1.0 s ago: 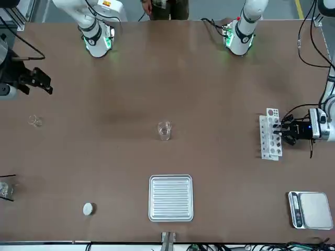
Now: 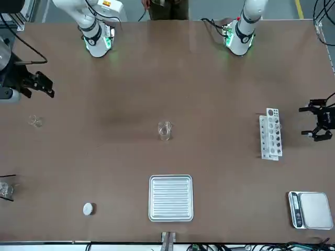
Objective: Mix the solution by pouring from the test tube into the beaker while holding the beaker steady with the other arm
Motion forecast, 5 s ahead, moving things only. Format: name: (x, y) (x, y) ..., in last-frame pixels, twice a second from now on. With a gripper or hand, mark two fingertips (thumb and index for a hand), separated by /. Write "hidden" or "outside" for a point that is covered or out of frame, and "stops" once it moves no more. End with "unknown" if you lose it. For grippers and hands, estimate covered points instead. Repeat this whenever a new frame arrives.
left gripper: (53, 97)/(30, 98) (53, 98)/(30, 98) (53, 99)/(30, 99) (53, 99)/(30, 100) (53, 100)/(31, 100) (53, 101)/(30, 101) (53, 101)/(30, 101) (52, 102)/(30, 101) (51, 103)/(29, 102) (50, 104)/(28, 103) (49, 105)/(26, 104)
right gripper: (299, 110)/(301, 133) (302, 101)/(306, 128) (285, 103)/(296, 130) (279, 111)/(297, 131) (280, 112)/(302, 123) (280, 109)/(304, 116) (289, 109)/(314, 115) (286, 110)/(311, 116) (286, 108)/(311, 113) (285, 106)/(311, 111) (285, 105)/(311, 109)
hand on the left: (149, 5)/(147, 9) (154, 4)/(153, 8) outside outside (154, 1)/(153, 4) (148, 5)/(147, 8) (139, 11)/(138, 15) stops
hand on the right: outside outside outside outside (192, 3)/(194, 7) (183, 6)/(185, 10) outside outside outside outside outside

